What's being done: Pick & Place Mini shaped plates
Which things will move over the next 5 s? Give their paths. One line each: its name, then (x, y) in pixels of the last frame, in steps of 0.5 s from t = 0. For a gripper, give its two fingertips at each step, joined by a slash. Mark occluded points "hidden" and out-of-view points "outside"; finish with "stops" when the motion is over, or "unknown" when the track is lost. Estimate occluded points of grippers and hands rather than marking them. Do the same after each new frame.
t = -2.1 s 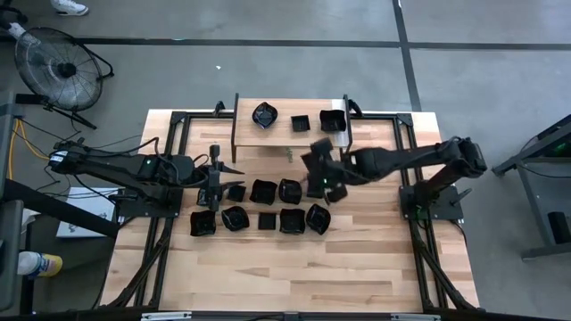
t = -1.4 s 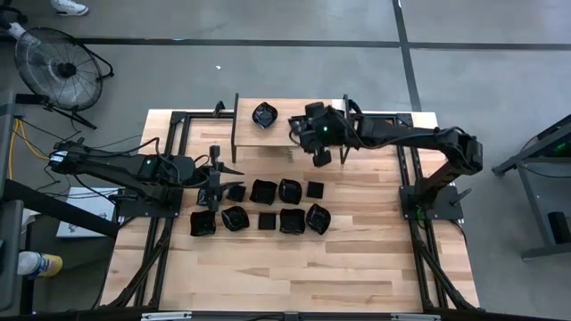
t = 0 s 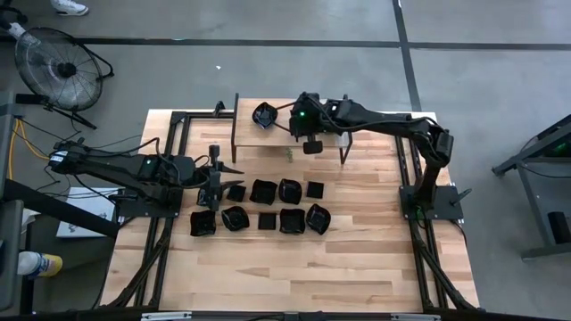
robot's right gripper: (300, 125)/(300, 124) (300, 127)/(300, 127) (301, 127)/(301, 126) (301, 129)/(301, 126) (300, 128)/(300, 122) (304, 138)/(303, 131) (315, 170)/(314, 164) (328, 197)/(327, 192) (334, 209)/(335, 203) (333, 213)/(336, 208) (328, 212)/(331, 208)

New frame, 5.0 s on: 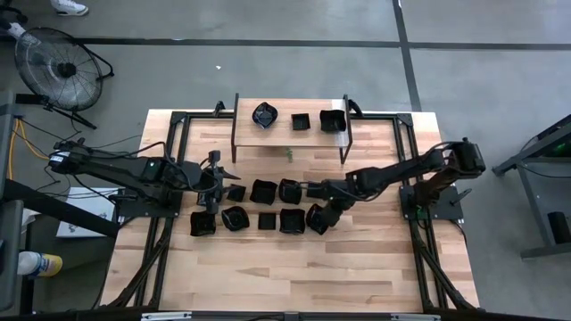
black leaf-shaped plate: (318, 218) (318, 218) (318, 219) (318, 219) (318, 219) (317, 220) (318, 222) (320, 224) (319, 210) (307, 189) (289, 151)
robot's left gripper: (241, 179)/(241, 186) (241, 179)/(241, 186) (241, 179)/(241, 186) (241, 179)/(241, 186) (241, 179)/(241, 186) (241, 179)/(241, 186) (241, 179)/(241, 186) (241, 179)/(241, 186) (242, 179)/(242, 186) (252, 181)/(252, 187) (253, 179)/(253, 186)
robot's right gripper: (328, 212)/(331, 208) (327, 213)/(330, 209) (327, 214)/(330, 211) (323, 217)/(326, 213) (323, 217)/(326, 213) (324, 217)/(326, 214) (325, 215)/(325, 215) (327, 215)/(327, 215) (327, 199)/(327, 199) (315, 181)/(315, 181) (302, 143)/(302, 143)

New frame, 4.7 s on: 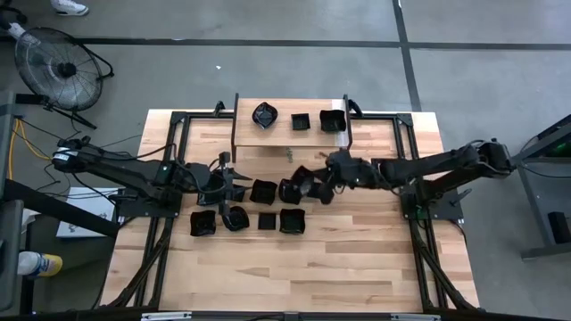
black leaf-shaped plate: (302, 181) (280, 130) (273, 119) (267, 107) (264, 105) (264, 108) (265, 112) stops
robot's left gripper: (252, 180)/(252, 187) (252, 180)/(252, 187) (249, 182)/(248, 189) (242, 177)/(242, 184) (233, 165)/(234, 171) (230, 159)/(231, 165) (230, 159)/(231, 165) (230, 160)/(231, 166) (230, 160)/(231, 166) (231, 163)/(231, 169) (229, 165)/(230, 171)
robot's right gripper: (311, 172)/(311, 172) (293, 123)/(293, 123) (271, 102)/(271, 102) (277, 99)/(277, 99) (279, 103)/(279, 103) (277, 106)/(277, 106) (278, 108)/(278, 108) (278, 109)/(278, 109) (277, 109)/(278, 109) (274, 107)/(277, 106) (303, 127)/(304, 124)

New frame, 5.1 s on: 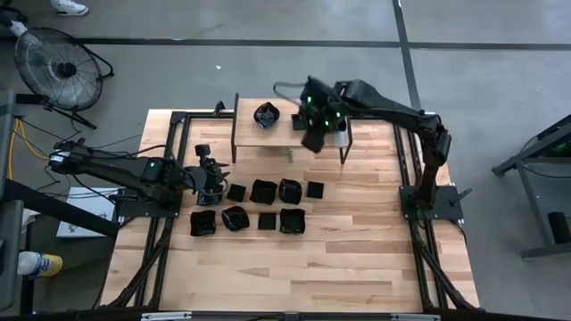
robot's right gripper: (309, 135)/(311, 132) (316, 170)/(317, 165) (317, 191)/(317, 186) (318, 208)/(317, 203) (319, 208)/(319, 204) (318, 207)/(317, 198) (313, 205)/(313, 195) (313, 205)/(313, 196) (312, 202)/(313, 194) stops

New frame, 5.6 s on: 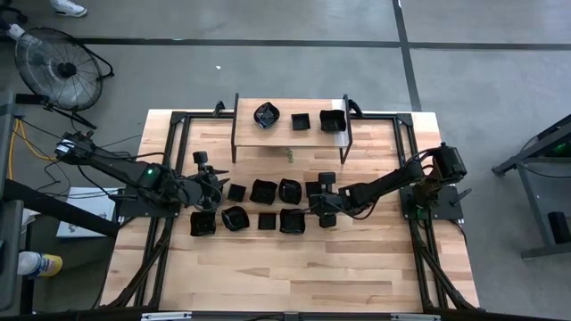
small black square plate: (313, 189) (313, 190) (313, 189) (307, 186) (298, 163) (297, 140) (299, 122) (295, 115) (301, 117) stops
robot's right gripper: (313, 197)/(313, 197) (313, 197)/(313, 197) (313, 196)/(313, 196) (309, 194)/(309, 193) (298, 170)/(298, 170) (299, 145)/(299, 145) (299, 129)/(299, 129) (296, 121)/(296, 121) (301, 123)/(301, 123) stops

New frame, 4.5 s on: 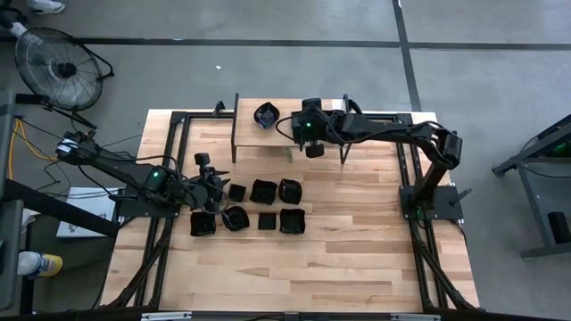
robot's right gripper: (301, 125)/(301, 125) (301, 126)/(301, 124) (298, 125)/(299, 119) (297, 132)/(297, 125) (302, 174)/(301, 167) (302, 209)/(300, 201) (296, 231)/(295, 224) (290, 236)/(289, 228) (293, 234)/(292, 227) (285, 234)/(284, 227) (285, 236)/(285, 229)

